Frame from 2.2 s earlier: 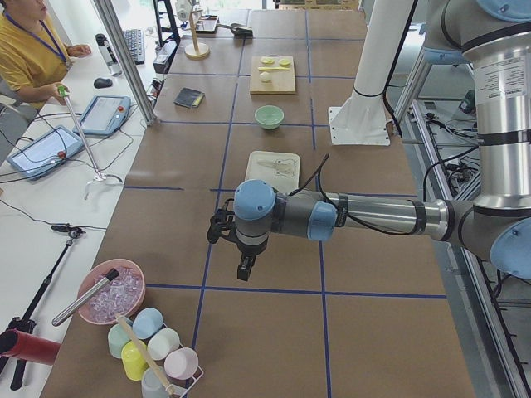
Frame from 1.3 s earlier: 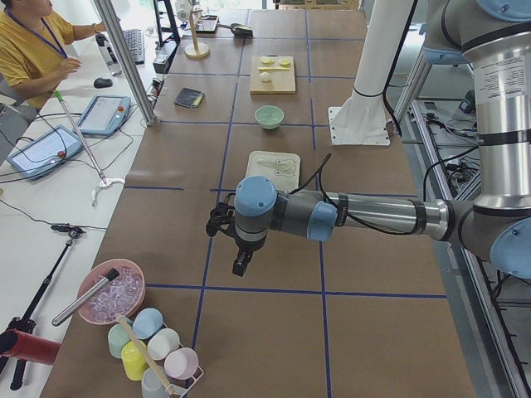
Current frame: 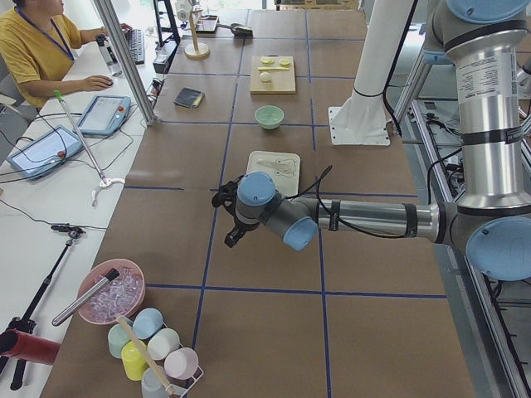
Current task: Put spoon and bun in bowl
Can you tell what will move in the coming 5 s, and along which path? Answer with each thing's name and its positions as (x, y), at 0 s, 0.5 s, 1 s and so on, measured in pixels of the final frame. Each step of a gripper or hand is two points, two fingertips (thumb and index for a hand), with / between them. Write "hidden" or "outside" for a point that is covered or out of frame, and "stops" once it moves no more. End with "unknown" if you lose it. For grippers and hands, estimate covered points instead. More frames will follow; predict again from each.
white spoon: (266, 163) hidden hidden (266, 163) (266, 163) (266, 163) (266, 163) (266, 156) (266, 135) (264, 120) (261, 115)
robot's left gripper: (234, 241)/(253, 221) (249, 204)/(262, 183) (263, 181)/(271, 162) (268, 174)/(275, 158) (267, 170)/(275, 156) (264, 167)/(271, 155) (264, 167)/(270, 157) (266, 165)/(268, 162) (266, 145)/(267, 143) (264, 114)/(265, 111) (263, 105)/(264, 102)

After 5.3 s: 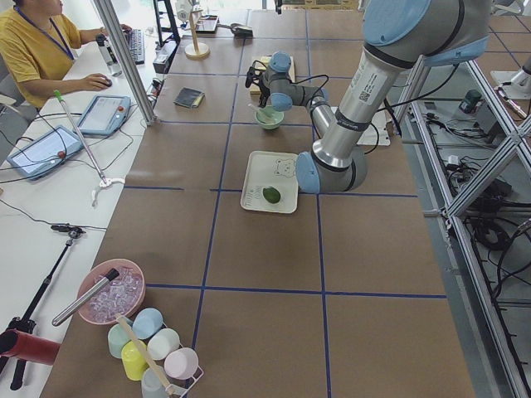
hand on the left: (104, 76)/(111, 82) (106, 67)/(113, 71) (107, 57)/(115, 60) (108, 57)/(116, 60) (109, 58)/(116, 62) (108, 58)/(116, 61) (106, 67)/(114, 71) (104, 75)/(112, 80) stops
robot's left gripper: (260, 106)/(262, 98) (258, 111)/(261, 98) (255, 125)/(260, 113) (248, 134)/(253, 122) (247, 139)/(252, 127) (247, 139)/(252, 126) (247, 139)/(253, 125) (247, 138)/(253, 125) (248, 139)/(254, 125) (246, 146)/(252, 132) (241, 159)/(250, 145)
robot's right gripper: (281, 14)/(279, 12) (280, 16)/(278, 13) (273, 32)/(273, 29) (269, 59)/(269, 54) (270, 72)/(269, 66) (267, 79)/(267, 71) (267, 81)/(266, 73) (267, 81)/(267, 76) (266, 81)/(266, 77) (267, 94)/(269, 91) (271, 109)/(273, 106)

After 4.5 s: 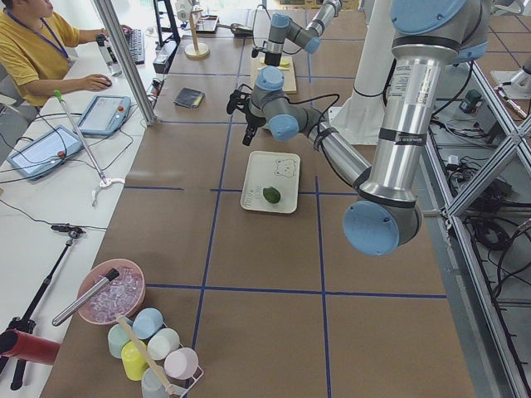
robot's left gripper: (246, 145)/(252, 131) (241, 158)/(250, 144) (241, 160)/(250, 146) (241, 160)/(250, 145) (241, 160)/(250, 145) (240, 174)/(250, 160) (231, 209)/(246, 196) (231, 245)/(247, 228) (237, 257)/(253, 234) stops
robot's right gripper: (267, 93)/(268, 90) (271, 108)/(273, 105) (268, 112)/(270, 109) (268, 113)/(270, 110) (268, 112)/(272, 105) (264, 85)/(268, 79) (265, 50)/(267, 44) (275, 23)/(274, 18) (284, 15)/(282, 10) (283, 15)/(281, 10) (278, 12)/(276, 6)

